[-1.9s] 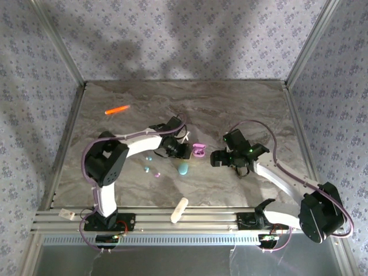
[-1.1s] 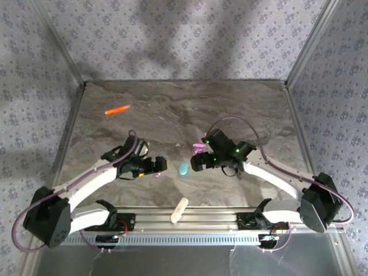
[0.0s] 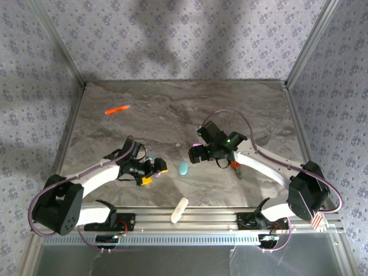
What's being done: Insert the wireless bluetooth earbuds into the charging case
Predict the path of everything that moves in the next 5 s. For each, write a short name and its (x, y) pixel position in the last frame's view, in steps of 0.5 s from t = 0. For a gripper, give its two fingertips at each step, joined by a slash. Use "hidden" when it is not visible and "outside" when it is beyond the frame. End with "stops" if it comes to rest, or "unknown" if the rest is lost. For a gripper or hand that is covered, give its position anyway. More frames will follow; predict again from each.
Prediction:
robot's left gripper: (153, 179)/(167, 170) (155, 176)/(169, 166) (153, 170)/(167, 161) (127, 162)/(139, 149) (120, 168)/(127, 153) (118, 170)/(125, 154) (117, 170)/(124, 154) (112, 172)/(119, 155) stops
robot's right gripper: (194, 156)/(211, 152) (196, 155)/(213, 152) (196, 156)/(213, 152) (179, 159)/(192, 154) (158, 168)/(166, 163) (154, 172)/(160, 167) (155, 173)/(160, 169) (156, 174)/(160, 170) (155, 174)/(160, 171) (156, 173)/(160, 171) (159, 171)/(161, 170)

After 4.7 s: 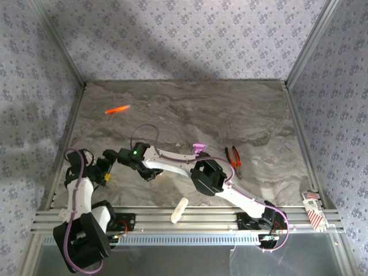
robot's left gripper: (110, 173)/(117, 156) (114, 172)/(122, 155) (132, 162)/(145, 150) (161, 151)/(176, 144) (166, 147)/(181, 141) (163, 146)/(178, 140) (162, 146)/(177, 140) (161, 146)/(177, 140) (161, 146)/(177, 140) (161, 144)/(176, 139) (160, 150)/(175, 145)
robot's right gripper: (157, 173)/(159, 171) (162, 166)/(164, 165) (180, 156)/(182, 155) (209, 153)/(211, 153) (204, 149)/(206, 150) (198, 148)/(200, 148) (200, 149)/(201, 149) (200, 150)/(202, 150) (199, 151)/(203, 151) (200, 147)/(205, 147) (202, 148)/(206, 148)

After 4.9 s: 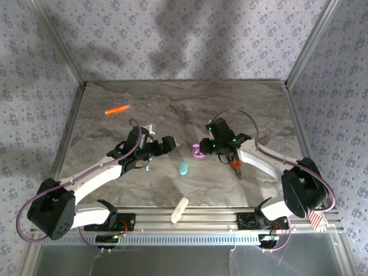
robot's left gripper: (159, 148)/(174, 142) (165, 154)/(179, 150) (172, 158)/(180, 154) (185, 155)/(185, 155) (188, 157)/(188, 157) (191, 155)/(191, 155) (193, 155)/(193, 155) (190, 153)/(190, 153) (177, 150)/(177, 150) (167, 147)/(169, 146) (142, 152)/(153, 146)
robot's right gripper: (202, 147)/(206, 147) (206, 144)/(214, 144) (210, 139)/(219, 140) (203, 133)/(210, 135) (202, 137)/(203, 137) (201, 142)/(201, 142) (200, 145)/(201, 145) (201, 145)/(204, 145) (197, 151)/(200, 151) (196, 152)/(200, 151) (190, 149)/(200, 147)

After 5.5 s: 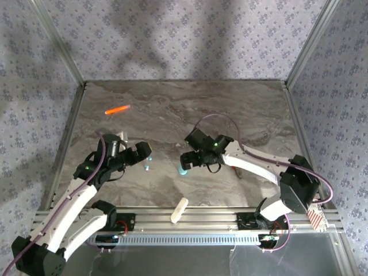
light blue charging case: (183, 168) (183, 168) (183, 168) (183, 168) (183, 168) (184, 168) (191, 166) stops
robot's left gripper: (133, 157)/(149, 149) (136, 161)/(153, 152) (140, 160)/(156, 151) (141, 159)/(157, 150) (140, 160)/(156, 151) (140, 159)/(156, 151) (143, 161)/(159, 153) stops
robot's right gripper: (186, 163)/(206, 159) (190, 164)/(211, 162) (187, 161)/(207, 160) (179, 159)/(198, 156) (172, 164)/(190, 159) (179, 170)/(197, 164) (185, 168)/(203, 162) (186, 164)/(201, 159) (180, 167)/(192, 160) (184, 165)/(195, 159) (185, 166)/(195, 160)

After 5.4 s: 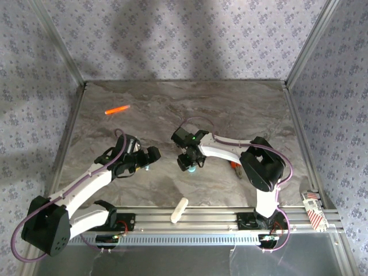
light blue charging case: (191, 166) (192, 166) (192, 166) (193, 166) (196, 162) (195, 158) (190, 157) (187, 157) stops
robot's left gripper: (142, 164)/(158, 155) (142, 163)/(158, 155) (142, 163)/(158, 155) (143, 163)/(159, 155) (158, 159)/(165, 155) (173, 156)/(173, 156) (178, 154)/(178, 154) (180, 154)/(180, 154) (181, 154)/(181, 154) (179, 156)/(180, 156) (174, 156)/(174, 156)
robot's right gripper: (185, 166)/(195, 161) (186, 166)/(195, 162) (186, 167)/(195, 162) (187, 166)/(194, 162) (193, 161)/(200, 159) (191, 155)/(198, 156) (186, 152)/(192, 154) (183, 155)/(189, 156) (183, 154)/(188, 155) (184, 152)/(189, 153) (184, 151)/(189, 152)

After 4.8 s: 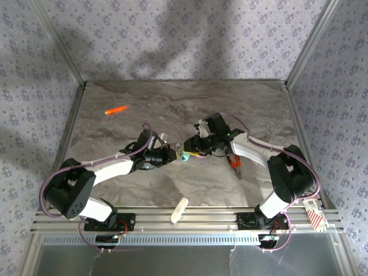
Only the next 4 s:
light blue charging case: (185, 155) (184, 156) (177, 159) (173, 159) stops
robot's left gripper: (177, 157)/(178, 157) (170, 152)/(170, 152) (170, 155)/(170, 155) (171, 158)/(171, 158) (171, 159)/(171, 159) (172, 157)/(173, 157) (159, 152)/(165, 147) (140, 158)/(153, 147) (139, 160)/(152, 149)
robot's right gripper: (183, 150)/(188, 152) (182, 150)/(187, 152) (175, 153)/(180, 156) (171, 153)/(176, 156) (169, 152)/(177, 158) (171, 152)/(182, 159) (173, 158)/(187, 160) (173, 162)/(189, 156) (178, 163)/(193, 155)

